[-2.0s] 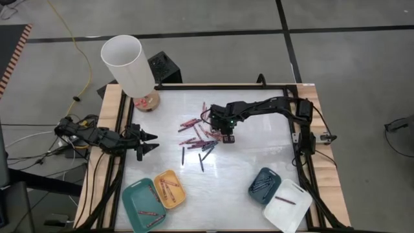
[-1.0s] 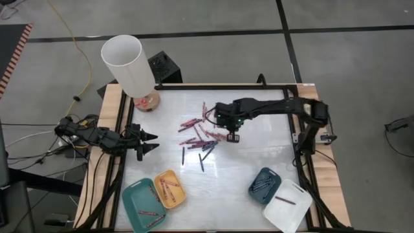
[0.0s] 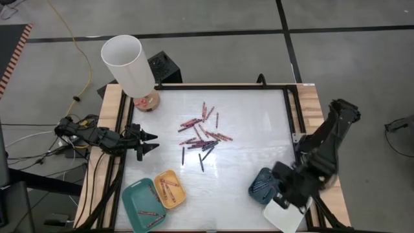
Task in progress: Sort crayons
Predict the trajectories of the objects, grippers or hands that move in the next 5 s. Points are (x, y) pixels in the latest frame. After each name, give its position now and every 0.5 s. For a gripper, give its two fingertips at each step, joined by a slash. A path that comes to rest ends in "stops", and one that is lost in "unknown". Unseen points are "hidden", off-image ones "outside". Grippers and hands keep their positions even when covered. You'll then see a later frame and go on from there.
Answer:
purple crayon: (282, 190) (289, 202) (283, 202) hidden (280, 210) stops
robot's right gripper: (280, 193)/(280, 193) (295, 209)/(295, 209) (288, 212)/(288, 211) (288, 212)/(288, 212) (287, 212)/(287, 212) (285, 212)/(287, 211) (269, 200)/(270, 198) (238, 147)/(239, 145) (234, 140)/(235, 135) (231, 142)/(232, 135) (229, 140)/(230, 133)

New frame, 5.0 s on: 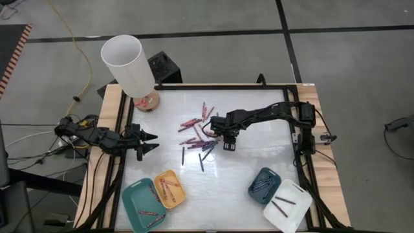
red crayon: hidden (224, 138) (218, 141) (200, 144) (177, 156) (155, 173) (148, 194) (148, 199) (148, 199) (151, 202) (145, 202)
robot's right gripper: (229, 140)/(230, 133) (231, 139)/(231, 138) (230, 138)/(230, 138) (199, 148)/(199, 148) (179, 158)/(179, 158) (158, 175)/(158, 175) (149, 195)/(149, 195) (149, 199)/(149, 199) (149, 199)/(149, 199) (150, 200)/(149, 198) (151, 188)/(150, 186)

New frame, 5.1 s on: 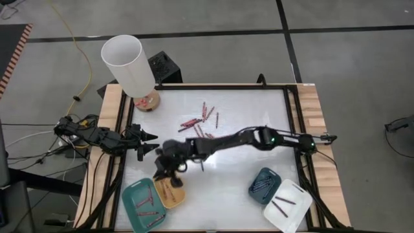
red crayon: (143, 202) (142, 197) (142, 192) stops
red crayon: (188, 122) (188, 122) (188, 122) (188, 122) (188, 122) (188, 122) (188, 122) (184, 119) (179, 115) (175, 112) (175, 112)
purple crayon: (194, 122) (194, 122) (194, 122) (194, 122) (194, 122) (194, 122) (194, 122) (189, 119) (182, 116) (179, 115) (179, 115)
red crayon: (204, 110) hidden hidden hidden hidden hidden hidden hidden (193, 105) hidden (193, 105)
red-orange crayon: (217, 120) (217, 120) (217, 120) (217, 120) (217, 120) (217, 120) (217, 120) (217, 120) (217, 121) (220, 124) (224, 125)
robot's right gripper: (155, 181)/(154, 178) (191, 130)/(191, 127) (207, 111)/(207, 109) (211, 117)/(211, 115) (209, 116)/(208, 114) (208, 116)/(207, 114) (209, 117)/(208, 115) (210, 118)/(209, 116) (210, 116)/(210, 116) (197, 118)/(197, 118) (170, 147)/(170, 147)

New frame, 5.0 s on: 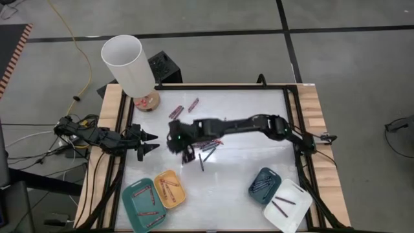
orange crayon: hidden (162, 180) (162, 194) (164, 195) (168, 186) (171, 186) stops
robot's right gripper: (170, 147)/(170, 147) (162, 183)/(162, 183) (161, 198)/(161, 198) (162, 199)/(162, 199) (163, 196)/(161, 193) (168, 177)/(165, 173) (186, 123)/(184, 118) (194, 99)/(192, 92) (193, 100)/(190, 92) (189, 91)/(188, 88) (187, 93)/(187, 93)

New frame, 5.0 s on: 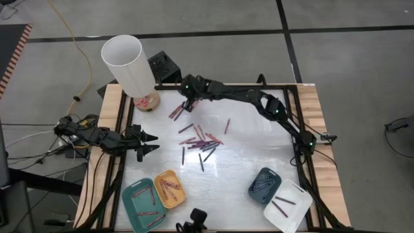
robot's left gripper: (158, 138)/(159, 145) (158, 138)/(159, 145) (158, 138)/(159, 145) (158, 138)/(159, 145) (158, 138)/(159, 145) (158, 138)/(159, 145) (158, 138)/(159, 145) (158, 138)/(159, 145) (154, 126)/(158, 131) (151, 120)/(155, 124) (148, 118)/(153, 120)
robot's right gripper: (187, 93)/(187, 93) (189, 98)/(189, 98) (190, 97)/(190, 97) (189, 100)/(189, 100) (191, 101)/(191, 101) (199, 92)/(199, 92) (190, 99)/(190, 99) (192, 105)/(192, 105) (203, 102)/(203, 102) (220, 114)/(220, 114) (225, 127)/(225, 127)

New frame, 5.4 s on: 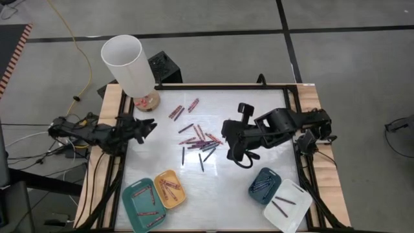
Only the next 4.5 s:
red crayon: (175, 112) (175, 112) (175, 112) hidden hidden hidden hidden (186, 115) stops
purple crayon: (179, 115) (179, 115) (179, 115) hidden hidden hidden hidden (189, 115) stops
robot's left gripper: (154, 119)/(157, 123) (162, 119)/(168, 126) (167, 108)/(171, 110) (172, 108)/(172, 108) (173, 110)/(173, 110) (174, 113)/(174, 113) (188, 124)/(188, 124) (187, 100)/(187, 100) (191, 100)/(191, 100) (190, 103)/(190, 103)
robot's right gripper: (226, 129)/(226, 129) (226, 129)/(226, 129) (228, 139)/(228, 139) (228, 147)/(228, 147) (229, 152)/(229, 152) (230, 155)/(230, 155) (230, 155)/(230, 155) (230, 154)/(230, 154) (230, 155)/(230, 155) (231, 159)/(231, 159)

